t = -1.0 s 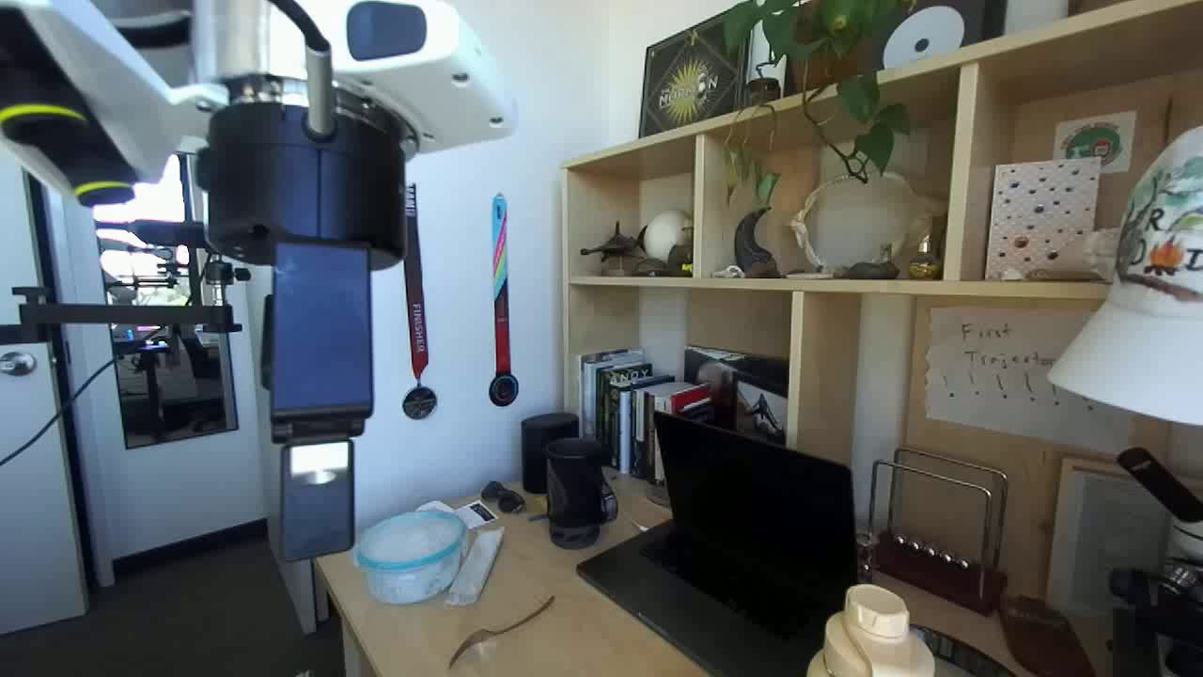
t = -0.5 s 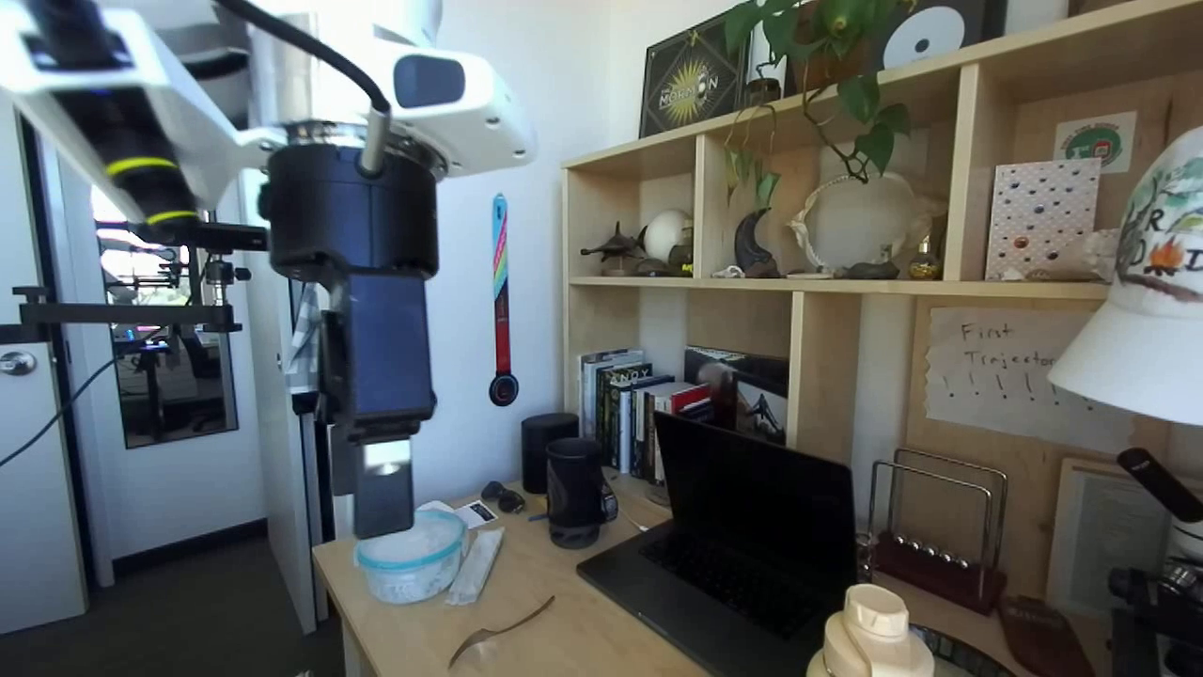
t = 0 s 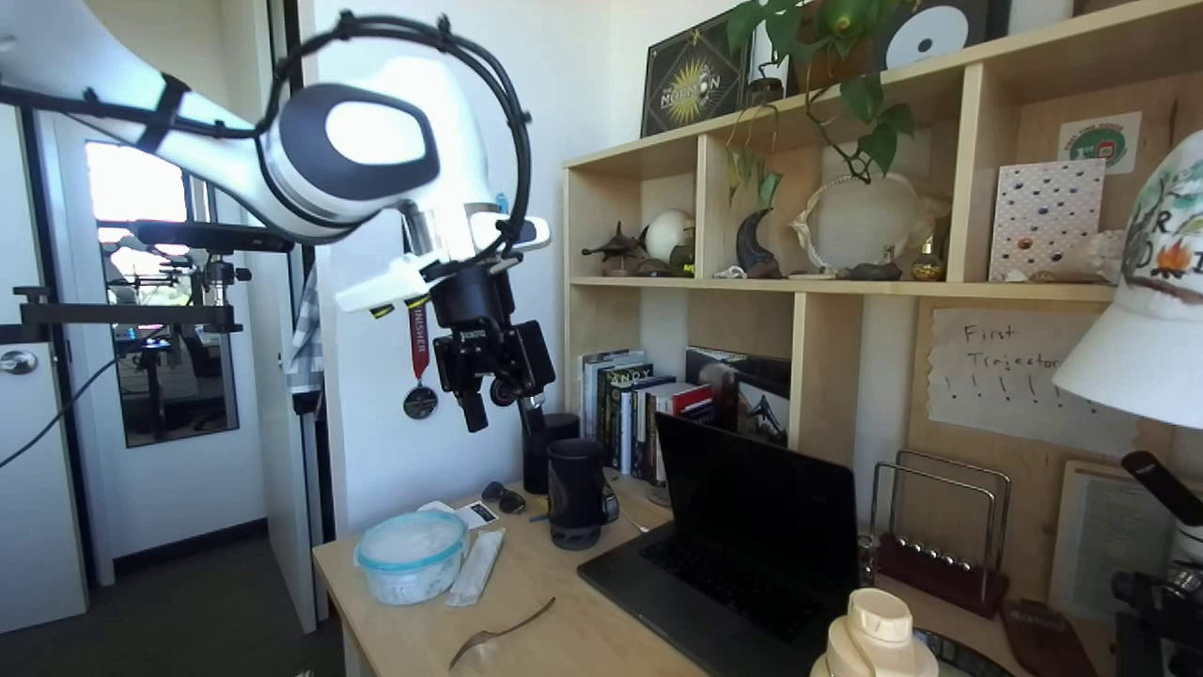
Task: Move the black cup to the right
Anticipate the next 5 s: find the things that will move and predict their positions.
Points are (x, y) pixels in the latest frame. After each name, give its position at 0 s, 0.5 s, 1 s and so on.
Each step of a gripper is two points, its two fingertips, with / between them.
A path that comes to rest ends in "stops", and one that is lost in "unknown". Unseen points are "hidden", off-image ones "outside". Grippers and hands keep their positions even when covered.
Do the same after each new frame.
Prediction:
black cup: (577, 495) (577, 495) (577, 495) (577, 495) (577, 495) (577, 495) (577, 495) (577, 490) (582, 477) (592, 465) (620, 506)
gripper: (536, 431)/(482, 428) (546, 396)/(496, 402) (555, 411)/(505, 415) (574, 439)/(526, 447) (569, 429)/(524, 440) (566, 447)/(521, 454) (555, 474)/(526, 477) (552, 471)/(549, 471) (556, 456)/(553, 456) (567, 432)/(564, 432) (597, 453)/(594, 453)

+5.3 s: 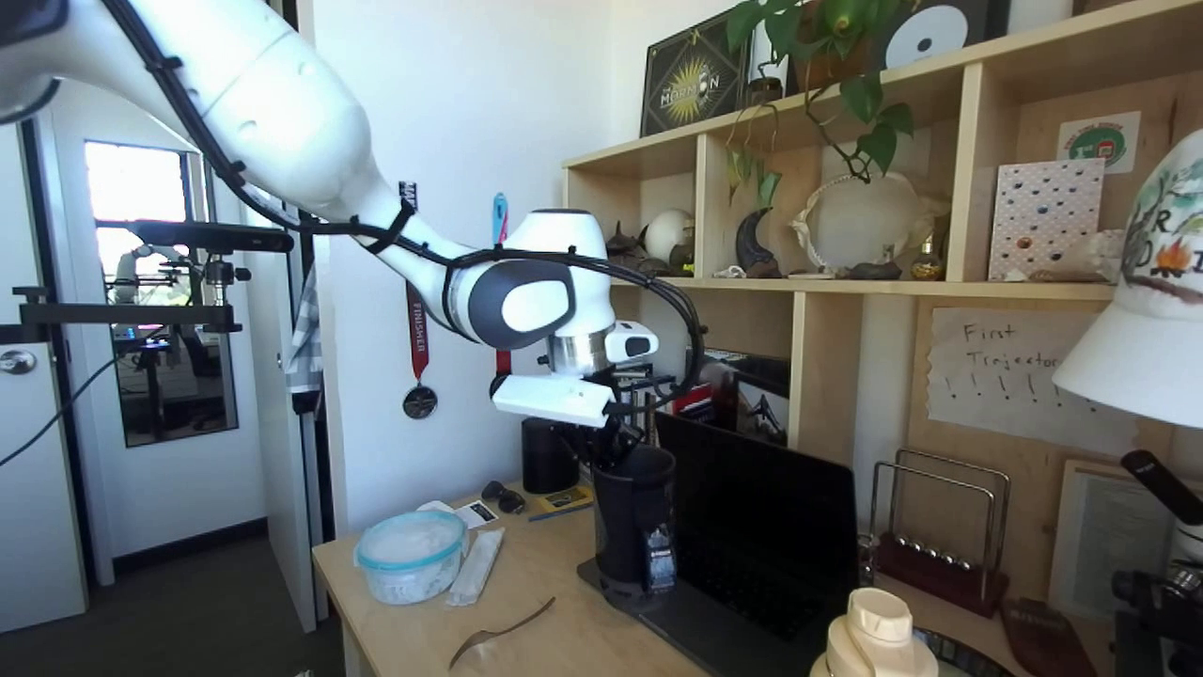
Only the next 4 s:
black cup: (635, 528) (631, 612) (623, 646) (630, 658) (657, 660) (668, 664) stops
gripper: (607, 488)/(603, 487) (605, 572)/(602, 570) (596, 637)/(593, 633) (617, 649)/(614, 644) (642, 638)/(639, 633) (656, 666)/(653, 660) (667, 675)/(641, 633) (670, 518)/(619, 492) (619, 366)/(570, 368)

